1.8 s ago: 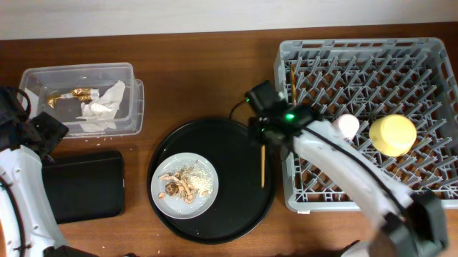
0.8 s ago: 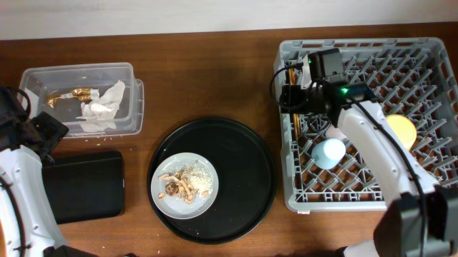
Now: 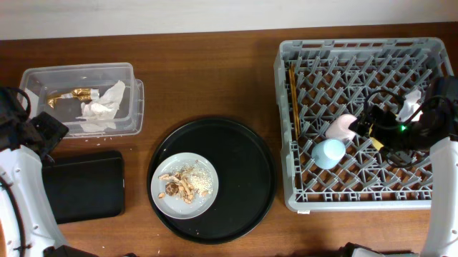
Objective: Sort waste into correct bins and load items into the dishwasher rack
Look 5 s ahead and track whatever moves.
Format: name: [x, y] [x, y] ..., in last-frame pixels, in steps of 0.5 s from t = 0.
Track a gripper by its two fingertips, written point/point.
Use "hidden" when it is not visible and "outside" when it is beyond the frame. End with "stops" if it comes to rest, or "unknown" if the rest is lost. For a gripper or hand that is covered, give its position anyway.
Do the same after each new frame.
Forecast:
small grey plate: [185, 186] [185, 186] [185, 186] [185, 186] [185, 186] [185, 186] [185, 186] [182, 188] [168, 183] [130, 167] [98, 162]
rice and peanut shell scraps: [186, 184] [186, 184] [186, 184] [186, 184] [186, 184] [186, 184] [186, 184] [183, 187] [168, 184] [129, 172] [95, 173]
robot's left gripper: [24, 165]/[53, 132] [24, 165]/[53, 132] [119, 161]/[143, 133] [198, 172]/[224, 166] [214, 174]/[230, 169] [210, 171]/[223, 166] [211, 175]/[219, 172] [213, 175]/[214, 175] [204, 176]/[204, 176] [154, 140]/[154, 140] [122, 133]/[122, 133]

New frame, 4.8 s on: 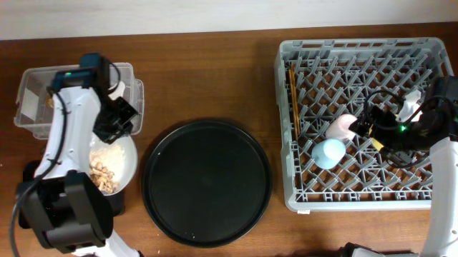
small grey plate: [102, 160] [94, 164] [85, 164] [95, 160] [138, 165] [182, 169] [201, 173] stops
rice and peanut shell scraps: [99, 167] [91, 180] [87, 187] stops
robot's left gripper: [129, 133]/[129, 133] [103, 136]/[103, 136] [75, 136]/[75, 136] [48, 142]/[48, 142] [69, 148]/[69, 148] [206, 159]/[206, 159] [230, 173]/[235, 173] [183, 144]/[191, 141] [61, 166]/[67, 156] [53, 181]/[75, 143] [53, 181]/[75, 143]
robot's right gripper: [350, 128]/[379, 150] [350, 128]/[379, 150] [350, 128]/[379, 150] [350, 128]/[379, 150] [350, 128]/[379, 150] [350, 128]/[379, 150] [350, 128]/[379, 150] [350, 128]/[379, 150] [350, 128]/[379, 150] [350, 128]/[379, 150] [297, 141]/[313, 147]

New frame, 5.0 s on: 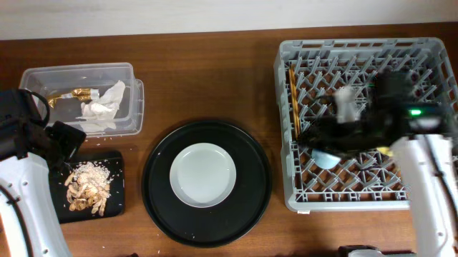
small grey plate: [203, 175] [203, 175] [203, 175] [208, 174] [261, 101] [234, 94] [234, 94] [234, 94] [234, 94] [233, 95] [294, 77]
robot's right gripper: [297, 141]/[313, 147] [221, 162]/[249, 156] [226, 174]/[241, 172] [240, 169]/[240, 169] [343, 95]/[345, 96] [236, 88]/[258, 88] [243, 100]/[263, 106] [240, 108]/[258, 115] [242, 110]/[256, 116] [255, 106]/[255, 106] [323, 63]/[323, 63]

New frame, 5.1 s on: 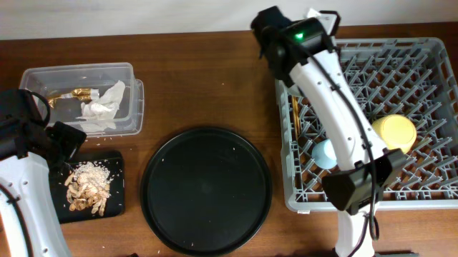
small grey plate: [309, 73] [309, 80] [309, 81] [307, 81] [304, 83] stops
robot's right gripper: [334, 62]/[335, 62] [335, 74]/[336, 74] [315, 69]/[351, 77] [331, 73]/[331, 73] [343, 96]/[344, 96] [316, 185]/[348, 186] [300, 188]/[335, 193] [292, 163]/[323, 154] [314, 158]/[350, 152] [326, 154]/[363, 154] [326, 155]/[365, 153]

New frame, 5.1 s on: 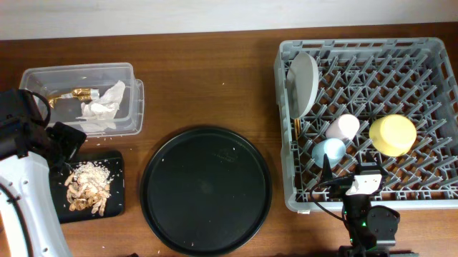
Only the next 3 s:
robot's left gripper: [53, 182]/[75, 144] [59, 195]/[82, 157] [116, 183]/[148, 166] [122, 160]/[160, 159] [123, 164]/[161, 164] [119, 164]/[158, 164] [119, 163]/[158, 164]

